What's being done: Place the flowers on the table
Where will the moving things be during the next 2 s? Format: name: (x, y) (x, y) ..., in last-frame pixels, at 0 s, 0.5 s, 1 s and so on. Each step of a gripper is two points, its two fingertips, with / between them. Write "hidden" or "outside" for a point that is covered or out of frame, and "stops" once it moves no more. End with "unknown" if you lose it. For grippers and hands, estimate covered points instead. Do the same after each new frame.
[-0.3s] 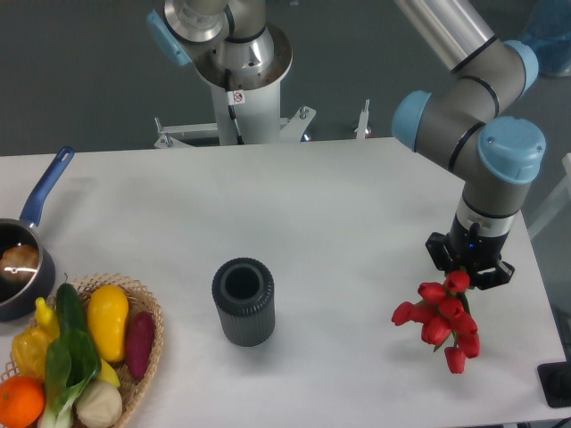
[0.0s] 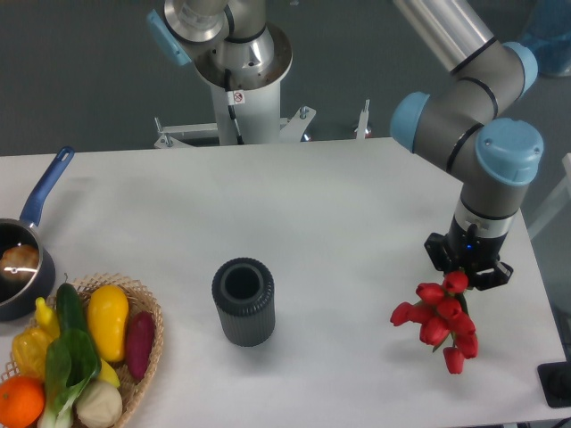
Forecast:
red tulip bouquet: (449, 302) (407, 294) (369, 295) (349, 319) (344, 317)
gripper: (460, 292)/(458, 291) (427, 279)/(423, 277) (377, 279)/(372, 276) (392, 297)/(346, 273) (415, 302)/(367, 279)

